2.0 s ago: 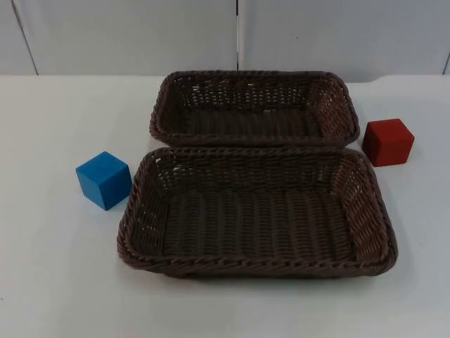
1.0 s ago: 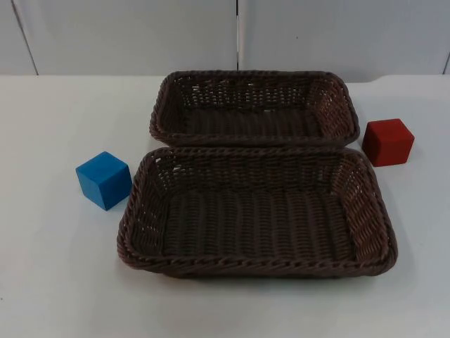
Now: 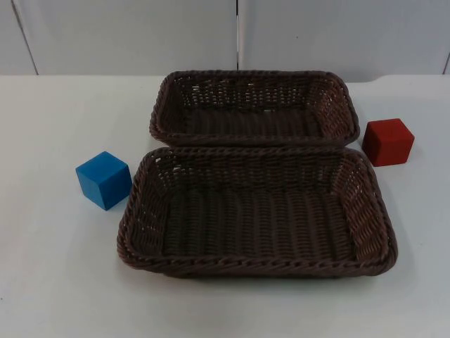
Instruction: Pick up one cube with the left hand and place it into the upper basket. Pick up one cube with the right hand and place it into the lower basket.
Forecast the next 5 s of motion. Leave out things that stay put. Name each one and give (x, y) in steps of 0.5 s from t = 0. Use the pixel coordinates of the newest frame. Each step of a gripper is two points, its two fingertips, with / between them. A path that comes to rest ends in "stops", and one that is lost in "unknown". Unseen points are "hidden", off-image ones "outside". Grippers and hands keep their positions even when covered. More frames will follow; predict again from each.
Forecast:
blue cube: (104, 180) (104, 180) (104, 180) (104, 180) (104, 180) (101, 174) (99, 168) (88, 109) (77, 50) (81, 42) (102, 33)
robot's left gripper: outside outside/(41, 82) (15, 126)/(79, 130) (42, 158)/(97, 169) (55, 169)/(103, 189) (79, 171)/(120, 195) (88, 173)/(110, 187) (76, 103)/(104, 114) (63, 41)/(95, 50) (66, 40)/(99, 46) (88, 22)/(121, 29)

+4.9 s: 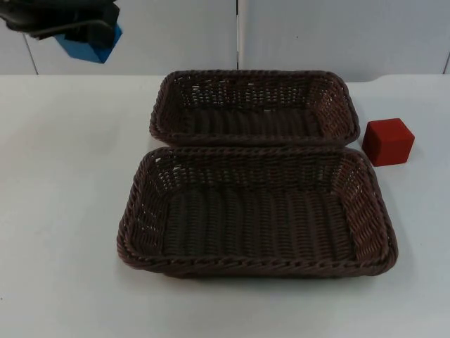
blue cube: (88, 35) (157, 26) (202, 71) (222, 114) (226, 124) stops
robot's left gripper: (76, 32)/(108, 38) (147, 21)/(177, 28) (196, 71)/(221, 75) (217, 119)/(241, 124) (217, 119)/(241, 124) (212, 72)/(259, 81) outside outside outside outside outside

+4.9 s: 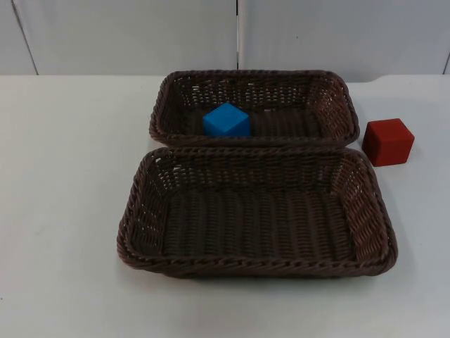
red cube: (388, 142) (388, 142) (388, 142) (388, 142) (388, 142) (388, 142) (388, 142) (388, 142) (388, 142) (399, 139) (419, 132)
robot's right gripper: outside outside outside outside outside outside (415, 136)/outside (385, 150)/(436, 139) (371, 155)/(419, 145) (382, 155)/(408, 149) (410, 139)/(439, 133)

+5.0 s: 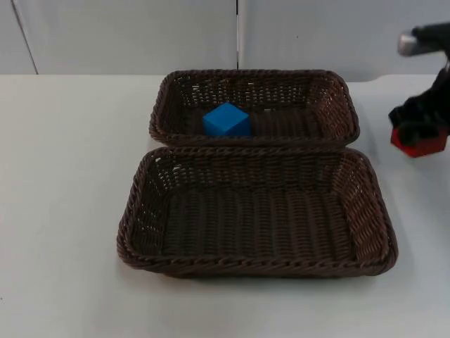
red cube: (419, 132) (444, 62) (423, 47) (362, 67) (326, 80) (300, 90) (283, 143) (277, 185) (278, 219) (289, 227) (289, 227)
robot's right gripper: (410, 139)/(439, 133) outside (420, 58)/outside (349, 84)/(380, 70) (304, 102)/(333, 84) (288, 102)/(317, 84) (271, 152)/(298, 133) (265, 212)/(290, 192) (265, 230)/(289, 210) (258, 215)/(293, 186) (269, 63)/(316, 41)

